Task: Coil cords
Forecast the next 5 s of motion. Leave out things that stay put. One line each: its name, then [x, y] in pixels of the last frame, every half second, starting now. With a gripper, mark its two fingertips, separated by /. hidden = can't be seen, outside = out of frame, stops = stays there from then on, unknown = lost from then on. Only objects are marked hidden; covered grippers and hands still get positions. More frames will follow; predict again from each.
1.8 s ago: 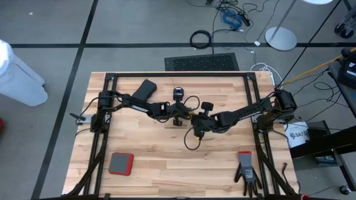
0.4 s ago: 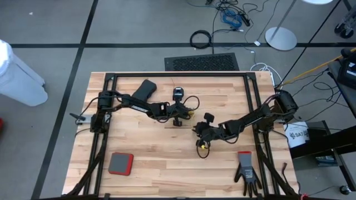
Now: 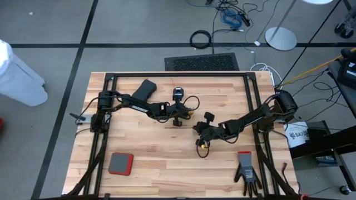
yellow wire spool: [190, 113] [192, 111] [192, 101] [188, 100] [185, 100] [183, 100] [182, 100] [176, 101] [175, 98] [171, 99] [172, 101]
robot's left gripper: [185, 109]/[185, 109] [188, 107]/[188, 107] [189, 99]/[189, 99] [186, 103]/[186, 103] [183, 94]/[183, 94] [179, 104]/[179, 104] [178, 94]/[178, 94] [168, 101]/[168, 101] [176, 94]/[176, 94] [165, 91]/[165, 91] [168, 102]/[168, 102]
robot's right gripper: [193, 127]/[193, 127] [197, 126]/[197, 126] [190, 138]/[190, 138] [200, 132]/[200, 132] [201, 143]/[201, 143] [208, 135]/[208, 135] [205, 150]/[205, 150] [210, 140]/[210, 140] [208, 150]/[208, 150] [210, 152]/[210, 152] [218, 133]/[218, 133]

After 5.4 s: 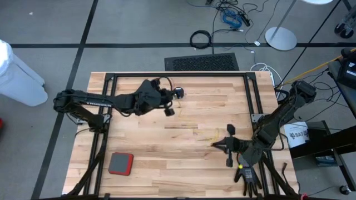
yellow wire spool: [175, 96] [177, 99] [181, 103] [187, 108] [193, 113] [194, 115] [197, 119] [185, 129] [180, 133] [180, 133] [183, 130]
robot's left gripper: [176, 90]/[176, 90] [175, 89]/[175, 89] [176, 91]/[176, 91] [191, 93]/[191, 97] [192, 101]/[192, 107] [193, 104]/[193, 111] [195, 108]/[195, 115] [195, 108]/[195, 115] [181, 99]/[181, 107] [166, 117]/[165, 125] [166, 130]/[165, 138]
robot's right gripper: [211, 145]/[211, 145] [212, 156]/[212, 156] [223, 148]/[223, 148] [231, 121]/[231, 121] [231, 123]/[231, 123] [228, 125]/[228, 125] [217, 126]/[217, 126] [213, 126]/[213, 126] [205, 127]/[205, 127] [189, 132]/[189, 130] [181, 143]/[181, 135]

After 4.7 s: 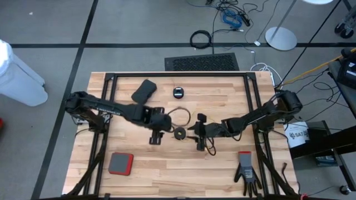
yellow wire spool: [180, 133] [184, 128] [189, 122] [195, 116] [206, 112] [217, 108] stops
robot's left gripper: [165, 124]/[164, 133] [166, 131]/[166, 139] [167, 136]/[166, 144] [167, 135]/[166, 144] [167, 135]/[166, 143] [167, 135]/[166, 144] [167, 135]/[167, 143] [167, 135]/[167, 144] [169, 132]/[169, 141] [175, 126]/[175, 135] [177, 108]/[177, 116]
robot's right gripper: [186, 137]/[187, 130] [178, 142]/[178, 135] [183, 134]/[183, 129] [194, 119]/[196, 115] [204, 110]/[206, 106] [218, 102]/[221, 98] [213, 104]/[216, 100] [199, 122]/[200, 117] [201, 147]/[200, 141] [206, 159]/[205, 153] [194, 145]/[194, 139]

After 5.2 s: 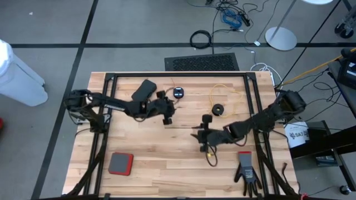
red wire spool: [179, 93] [179, 93] [179, 93] [179, 93] [179, 93] [179, 95] [180, 96] [179, 104] [178, 113] [181, 107] [186, 107]
robot's left gripper: [175, 101]/[176, 109] [173, 95]/[175, 102] [173, 90]/[174, 97] [177, 94]/[178, 101] [180, 92]/[181, 98] [179, 90]/[180, 95] [182, 95]/[182, 96] [180, 104]/[180, 104] [178, 113]/[178, 113] [180, 102]/[180, 102] [185, 102]/[185, 102]
robot's right gripper: [191, 134]/[192, 128] [187, 116]/[188, 111] [186, 105]/[188, 101] [187, 105]/[189, 101] [187, 105]/[189, 101] [187, 106]/[189, 102] [186, 107]/[188, 103] [186, 109]/[188, 104] [184, 115]/[185, 110] [185, 115]/[187, 110] [187, 112]/[189, 108]

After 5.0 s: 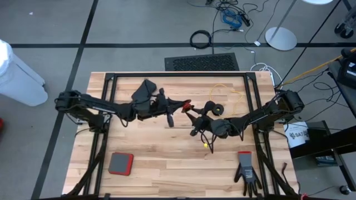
red wire spool: [186, 107] [189, 107] [187, 105] [186, 103] [186, 102] [182, 96] [182, 99] [182, 98] [184, 107] [184, 111] [185, 115]
robot's left gripper: [185, 102]/[185, 102] [187, 103]/[187, 103] [186, 100]/[186, 100] [185, 100]/[185, 100] [185, 99]/[185, 99] [181, 92]/[182, 92] [181, 96]/[181, 96] [181, 95]/[181, 95] [184, 104]/[184, 105] [185, 111]/[185, 111] [186, 114]/[186, 114]
robot's right gripper: [187, 112]/[189, 108] [188, 111]/[189, 108] [186, 113]/[186, 113] [194, 108]/[194, 108] [191, 112]/[191, 112] [182, 130]/[182, 130] [200, 112]/[200, 112] [202, 111]/[203, 110] [203, 114]/[205, 110] [195, 122]/[196, 118] [192, 127]/[193, 122]

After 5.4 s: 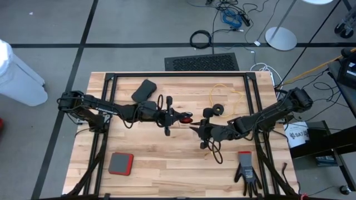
red wire spool: [186, 118] [185, 118] [185, 119] [186, 121] [186, 121] [188, 120] [188, 121] [188, 122] [188, 119] [189, 110] [189, 98]
robot's left gripper: [186, 116]/[186, 116] [186, 116]/[186, 116] [186, 118]/[186, 118] [187, 119]/[186, 119] [186, 119]/[186, 119] [187, 117]/[186, 121] [186, 115]/[185, 119] [186, 115]/[186, 118] [186, 117]/[186, 117] [186, 104]/[186, 104] [184, 96]/[184, 96]
robot's right gripper: [190, 126]/[190, 124] [193, 123]/[193, 121] [193, 122]/[193, 119] [191, 123]/[191, 121] [190, 123]/[190, 123] [192, 122]/[192, 122] [192, 122]/[192, 122] [192, 123]/[192, 123] [192, 123]/[192, 123] [195, 118]/[196, 115] [193, 116]/[195, 112]

